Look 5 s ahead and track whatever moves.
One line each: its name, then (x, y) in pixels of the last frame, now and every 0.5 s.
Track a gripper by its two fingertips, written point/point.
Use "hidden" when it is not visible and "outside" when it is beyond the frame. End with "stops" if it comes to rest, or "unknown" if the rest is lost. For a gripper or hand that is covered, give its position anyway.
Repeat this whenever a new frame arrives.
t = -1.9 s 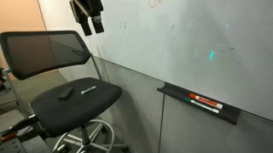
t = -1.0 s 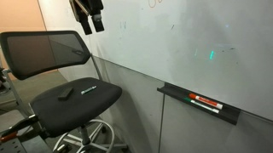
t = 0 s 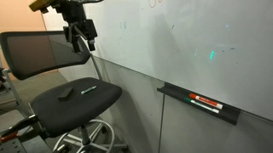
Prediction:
gripper: (93, 51)/(79, 53) (93, 62)/(77, 63) (90, 73)/(74, 73) (89, 81)/(74, 81) (93, 84)/(81, 84) (95, 85)/(86, 86) (95, 90)/(87, 90) (94, 93)/(85, 92) (90, 93)/(86, 93) stops

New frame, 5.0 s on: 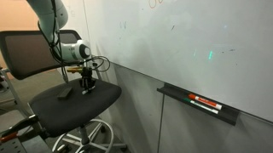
white marker with dark tip: (89, 90) (89, 85) (88, 73) (90, 62) (102, 54) (118, 44) (128, 37) (130, 36) (132, 42) (136, 44) (141, 39)
gripper: (90, 93)/(88, 93) (91, 90)/(89, 90) (91, 76)/(88, 76) (91, 66)/(88, 66) (104, 58)/(101, 58) (121, 48)/(119, 49) (131, 39)/(129, 40) (133, 39)/(130, 41) (134, 45)/(131, 47) (139, 48)/(136, 49) (146, 40)/(144, 42)

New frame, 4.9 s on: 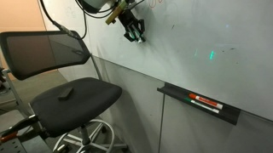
white marker with dark tip: (141, 40) (141, 38) (135, 37) (134, 30) (133, 30) (132, 29) (131, 31) (130, 29) (131, 26) (132, 23) (133, 20)
gripper: (145, 42)/(142, 44) (146, 40)/(143, 42) (139, 38)/(137, 40) (138, 32)/(135, 34) (135, 33)/(132, 35) (136, 31)/(133, 33) (135, 33)/(132, 35) (134, 31)/(132, 33) (136, 30)/(135, 31) (138, 28)/(137, 29) (140, 23)/(139, 24)

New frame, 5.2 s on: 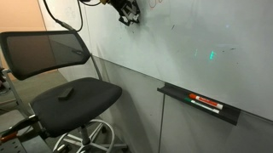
white marker with dark tip: (133, 20) (134, 21) (134, 25) (133, 29) (127, 31) (118, 32) (104, 41) (89, 50) (72, 59) (69, 68) (77, 77)
gripper: (140, 23)/(139, 24) (141, 22)/(140, 24) (141, 26)/(140, 27) (140, 33)/(139, 34) (138, 34)/(137, 36) (127, 35)/(125, 36) (108, 47)/(106, 48) (92, 57)/(91, 57) (75, 65)/(73, 65) (71, 75)/(69, 74) (79, 83)/(77, 83)

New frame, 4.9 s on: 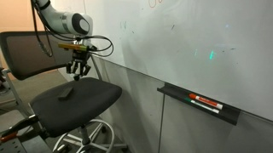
white marker with dark tip: (76, 76) (86, 84) (91, 84) (91, 87) (88, 87) (86, 87) (85, 90) (84, 93) stops
gripper: (78, 82)/(76, 82) (88, 89)/(86, 89) (94, 88)/(92, 89) (94, 92)/(92, 92) (89, 90)/(88, 91) (89, 90)/(88, 90) (87, 91)/(83, 92) (87, 91)/(81, 92) (88, 91)/(81, 92) (89, 87)/(75, 90) (88, 82)/(74, 86)

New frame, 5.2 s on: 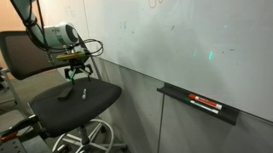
gripper: (89, 81)/(75, 85) (95, 76)/(79, 80) (99, 72)/(83, 77) (98, 70)/(82, 75) (97, 71)/(81, 76) (98, 69)/(82, 74) (99, 69)/(85, 74) (100, 76)/(86, 80) (96, 83)/(82, 86) (90, 88)/(75, 91) (88, 90)/(74, 93)

